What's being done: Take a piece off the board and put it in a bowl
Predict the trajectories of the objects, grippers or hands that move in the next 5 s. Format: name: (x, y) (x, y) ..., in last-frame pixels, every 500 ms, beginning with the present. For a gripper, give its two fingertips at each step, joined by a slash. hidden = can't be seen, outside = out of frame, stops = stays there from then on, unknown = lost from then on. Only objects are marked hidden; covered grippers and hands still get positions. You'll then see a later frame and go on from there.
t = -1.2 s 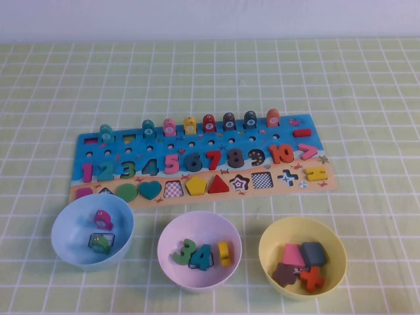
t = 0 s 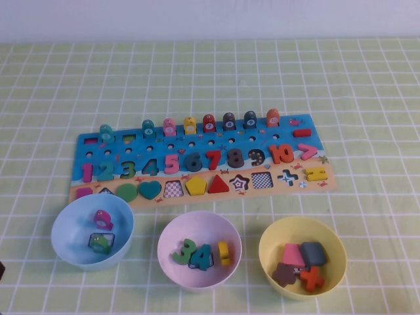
magenta number 1 piece: (87, 173) (87, 173) (87, 173) (87, 173) (87, 173) (87, 173) (87, 173) (87, 173) (87, 173) (74, 159) (70, 154)
blue puzzle board with pieces: (201, 163) (201, 163) (201, 163) (201, 163) (201, 163) (201, 163) (201, 163) (201, 163) (201, 163) (190, 162) (189, 168)
light teal fish peg: (106, 133) (106, 133) (106, 133) hidden (106, 133) (106, 133) (106, 133) (106, 133) (106, 133) (99, 120) hidden
robot's left gripper: outside (16, 209)/(16, 209) (83, 152)/(83, 152) (110, 128)/(110, 128) (74, 148)/(89, 151) (67, 165)/(83, 165) (79, 165)/(93, 164) (81, 173)/(95, 173) (84, 174)/(90, 174) (78, 166)/(82, 166) (62, 151)/(66, 151)

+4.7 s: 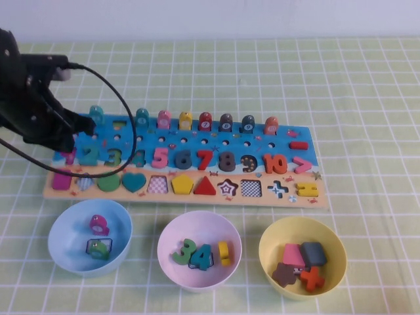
magenta number 1 piece: (69, 154) (72, 155) (77, 157) (77, 158) (89, 165) (142, 185) (199, 217) (204, 227) (207, 239) stops
blue puzzle board with pieces: (186, 161) (190, 171) stops
light teal fish peg: (96, 115) hidden hidden hidden hidden (62, 129) hidden hidden hidden (62, 129) (62, 129)
robot's left gripper: (63, 147)/(67, 147) (70, 154)/(74, 155) (73, 155)/(77, 156) (74, 156)/(78, 156) (81, 162)/(84, 163) (143, 185)/(147, 187) (197, 214)/(200, 216) (199, 216)/(207, 223) (185, 198)/(196, 208) (129, 208)/(130, 208) (75, 228)/(76, 228)

